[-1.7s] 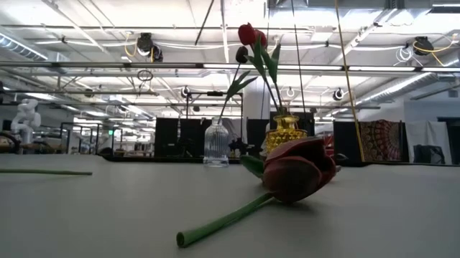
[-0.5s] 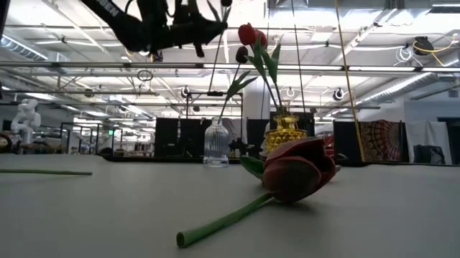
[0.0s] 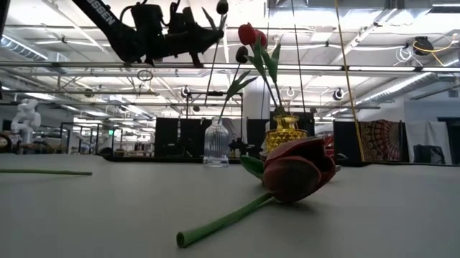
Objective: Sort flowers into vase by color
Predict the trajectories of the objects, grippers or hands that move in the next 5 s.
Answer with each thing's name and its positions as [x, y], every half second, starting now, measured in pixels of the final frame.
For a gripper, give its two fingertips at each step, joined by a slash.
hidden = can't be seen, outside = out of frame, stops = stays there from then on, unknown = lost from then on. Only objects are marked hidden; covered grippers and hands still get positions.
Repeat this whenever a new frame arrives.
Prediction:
dark purple tulip: [216, 47] [217, 50] [219, 57] [220, 64] [220, 63] [222, 64] [223, 63] [224, 65] [224, 62] [226, 65] [227, 72]
robot's left gripper: [223, 33]/[223, 33] [224, 34]/[224, 34] [224, 39]/[224, 39] [228, 49]/[228, 49] [227, 49]/[227, 49] [229, 52]/[229, 52] [230, 51]/[230, 51] [231, 54]/[231, 53] [231, 50]/[231, 49] [232, 52]/[233, 52] [234, 57]/[234, 57]

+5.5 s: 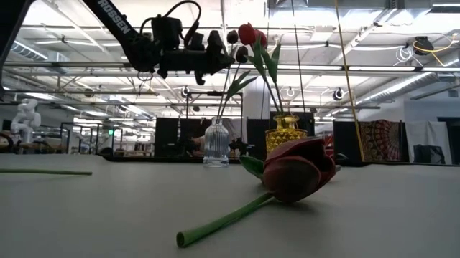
dark purple tulip: [227, 74] [231, 77] [231, 78] [233, 83] [233, 84] [232, 85] [231, 85] [229, 85] [227, 84] [228, 85] [231, 85]
robot's left gripper: [235, 60]/[235, 59] [240, 62]/[240, 62] [240, 61]/[241, 59] [241, 65]/[243, 61] [241, 63]/[242, 59] [242, 69]/[243, 65] [234, 67]/[235, 62] [229, 73]/[230, 68] [218, 54]/[218, 49] [199, 30]/[199, 25] [160, 14]/[159, 7]

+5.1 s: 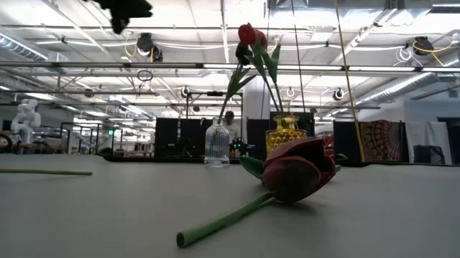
robot's left gripper: [152, 14]/[151, 7] [120, 2]/outside [107, 7]/outside [105, 17]/[109, 11] stops
robot's right gripper: outside outside outside outside/[359, 13] [340, 16]/[348, 35] [315, 64]/[333, 79] [306, 85]/[329, 94] [302, 117]/[328, 123] [305, 124]/[329, 128] [294, 141]/[318, 145] [298, 165]/[323, 167]

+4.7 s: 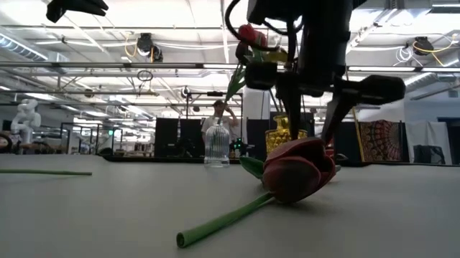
red tulip: [292, 170] [292, 170] [292, 170] [292, 170] [290, 170] [287, 170] [287, 170] [287, 170] [351, 171] [338, 171] [316, 161]
pale tulip with green stem: [264, 199] [264, 199] [264, 199] [264, 199] [264, 199] [263, 199] [263, 199] [263, 199] [367, 198] [374, 192] [356, 170]
robot's right gripper: [294, 150]/[318, 154] [298, 165]/[322, 167] [291, 169]/[315, 172] [292, 170]/[316, 172] [291, 170]/[315, 172] [288, 173]/[313, 175] [290, 176]/[315, 179] [293, 178]/[312, 180] [304, 179]/[305, 179] [318, 179]/[318, 179] [324, 157]/[324, 157]

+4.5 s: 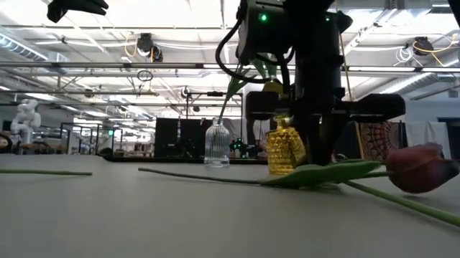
red tulip: [338, 171] [316, 161] [295, 151] [283, 155] [278, 168] stops
pale tulip with green stem: [374, 192] [356, 170] [338, 148] [331, 125] [331, 102] [328, 73] [320, 42] [296, 16] hidden hidden hidden
robot's left gripper: [107, 15]/[109, 9] [107, 15]/[109, 9] [107, 15]/[109, 9] [107, 14]/[109, 8] [107, 14]/[109, 8] [109, 10]/[111, 4] outside outside outside outside outside
robot's right gripper: [318, 179]/[318, 179] [324, 157]/[324, 157] [329, 136]/[329, 136] [332, 108]/[332, 108] [330, 95]/[330, 95] [330, 62]/[330, 62] [320, 19]/[320, 19] outside outside outside outside

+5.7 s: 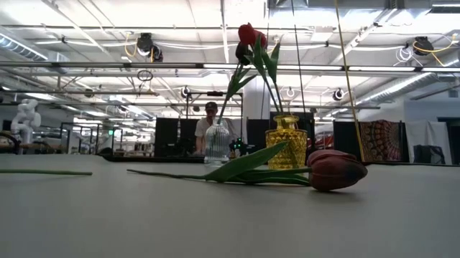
pale tulip with green stem: hidden hidden hidden hidden hidden hidden hidden hidden [200, 5] [208, 14] [216, 19]

